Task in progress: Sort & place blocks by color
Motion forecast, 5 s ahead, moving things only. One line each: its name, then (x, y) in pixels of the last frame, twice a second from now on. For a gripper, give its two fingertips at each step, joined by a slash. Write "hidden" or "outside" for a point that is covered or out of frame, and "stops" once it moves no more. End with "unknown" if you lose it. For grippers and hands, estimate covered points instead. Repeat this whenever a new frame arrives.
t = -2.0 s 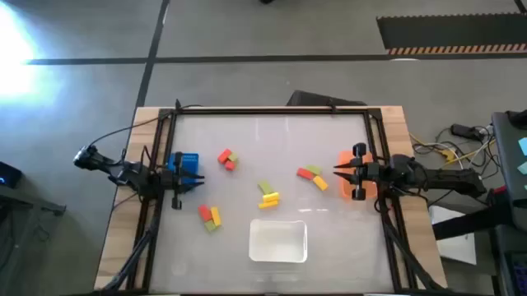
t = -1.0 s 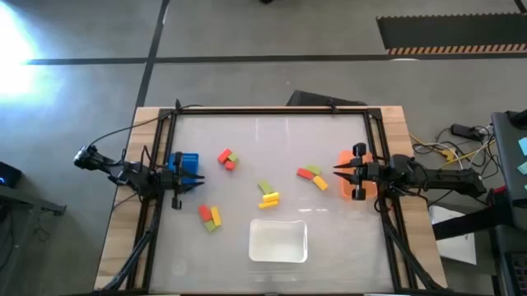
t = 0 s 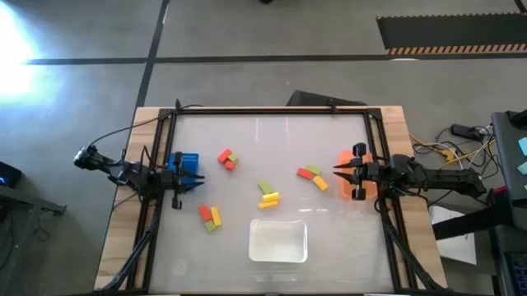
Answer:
robot's left gripper: (206, 180)/(206, 183) (204, 176)/(204, 179) (197, 167)/(197, 171) (207, 160)/(208, 163) (229, 160)/(230, 163) (232, 163)/(234, 165) (229, 165)/(231, 166) stops
robot's right gripper: (330, 174)/(330, 171) (330, 175)/(330, 172) (331, 174)/(331, 171) (340, 164)/(339, 160) (342, 161)/(342, 158) (343, 159)/(343, 155) stops

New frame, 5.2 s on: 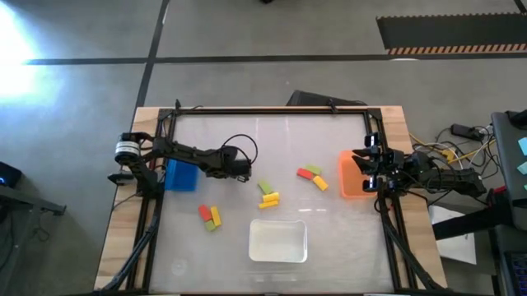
small red cube: hidden hidden hidden (280, 234) hidden hidden hidden hidden hidden hidden (269, 240)
robot's left gripper: (227, 166)/(233, 168) (229, 171)/(234, 175) (255, 202)/(258, 208) (279, 223)/(282, 230) (273, 231)/(274, 238) (270, 230)/(271, 237) (272, 232)/(273, 239) (272, 232)/(273, 240) (272, 233)/(273, 241) (272, 232)/(273, 242) (269, 225)/(270, 235)

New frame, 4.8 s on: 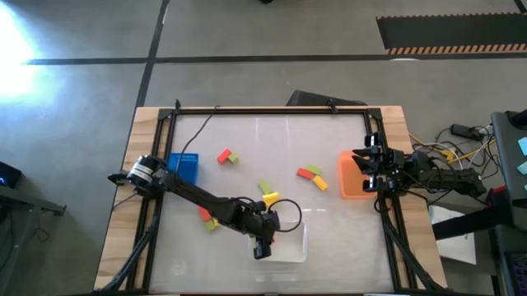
robot's left gripper: (272, 231)/(273, 240) (265, 211)/(265, 221) (250, 169)/(251, 179) (246, 145)/(248, 155) (241, 143)/(245, 152) (240, 136)/(244, 145) (240, 135)/(243, 144) (226, 117)/(233, 125) (221, 116)/(229, 124) (213, 115)/(221, 123) (214, 117)/(222, 125)
robot's right gripper: (344, 157)/(344, 154) (344, 157)/(344, 154) (341, 156)/(341, 153) (319, 148)/(320, 144) (310, 161)/(311, 158) (312, 159)/(312, 158) (318, 165)/(318, 165) (318, 164)/(322, 160) (312, 173)/(321, 166) (317, 179)/(324, 171) (316, 185)/(322, 177)

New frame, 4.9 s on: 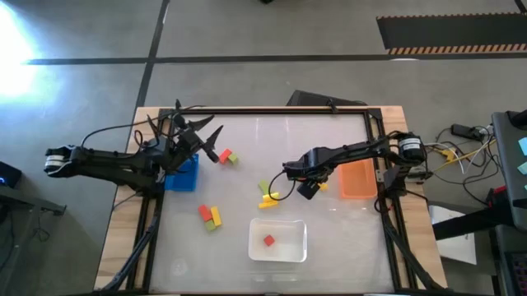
yellow block: (320, 183) hidden hidden hidden hidden hidden hidden (352, 169) (351, 169) (351, 169) (346, 170)
robot's left gripper: (214, 117)/(222, 125) (217, 119)/(224, 127) (231, 150)/(233, 160) (221, 148)/(223, 158) (221, 148)/(223, 159) (221, 148)/(224, 159) (221, 148)/(224, 159) (222, 149)/(224, 160) (223, 148)/(225, 159) (231, 152)/(235, 161) (226, 167)/(230, 173)
robot's right gripper: (315, 184)/(322, 176) (320, 187)/(324, 180) (319, 185)/(322, 180) (314, 179)/(317, 174) (336, 176)/(337, 170) (353, 176)/(354, 171) (350, 171)/(355, 169) (348, 169)/(356, 167) (341, 163)/(351, 160) (316, 150)/(324, 142) (298, 146)/(304, 136)

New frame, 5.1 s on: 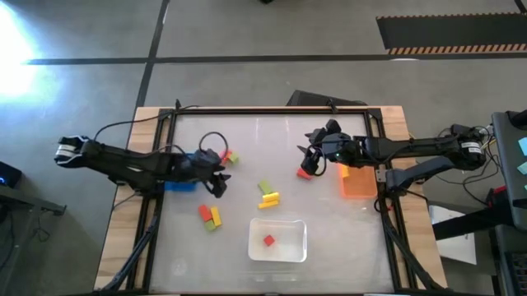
red rectangular block: (225, 155) hidden (225, 155) (225, 155) (225, 155) (225, 155) (225, 155) (224, 155) (225, 153) (235, 140) (250, 160)
robot's left gripper: (226, 169)/(231, 176) (221, 160)/(226, 167) (218, 156)/(224, 162) (220, 156)/(226, 161) (220, 156)/(225, 161) (222, 154)/(227, 160) (220, 152)/(228, 160) (221, 155)/(227, 161) (221, 156)/(225, 159) (233, 136)/(236, 141) (252, 159)/(253, 166)
robot's right gripper: (298, 146)/(305, 136) (299, 148)/(305, 137) (300, 148)/(306, 138) (298, 149)/(304, 139) (298, 148)/(304, 138) (298, 148)/(304, 138) (298, 148)/(304, 138) (297, 148)/(304, 138) (297, 148)/(303, 138) (290, 161)/(293, 151) (290, 173)/(290, 161)

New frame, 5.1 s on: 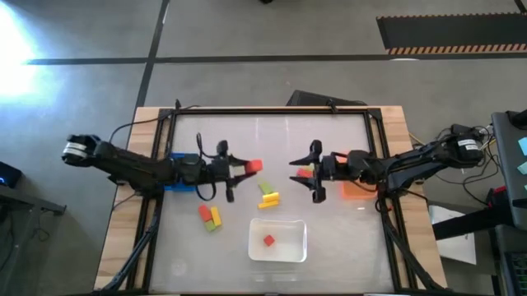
red rectangular block: (254, 166) (259, 172) (263, 177) (263, 179) (263, 180) (263, 180) (263, 180) (263, 180) (274, 175) (282, 190) hidden
robot's left gripper: (255, 165)/(257, 172) (265, 172)/(266, 180) (266, 173)/(267, 181) (266, 174)/(266, 182) (266, 176)/(266, 184) (266, 178)/(266, 186) (266, 178)/(266, 186) (266, 177)/(266, 186) (259, 171)/(260, 187) (241, 155)/(245, 171) (239, 156)/(243, 172)
robot's right gripper: (289, 177)/(288, 165) (275, 180)/(274, 167) (269, 179)/(269, 166) (273, 171)/(274, 159) (280, 172)/(280, 171) (276, 182)/(276, 169) (263, 188)/(262, 167) (257, 183)/(257, 176) (267, 179)/(266, 172) (277, 190)/(277, 183) (284, 218)/(285, 211)

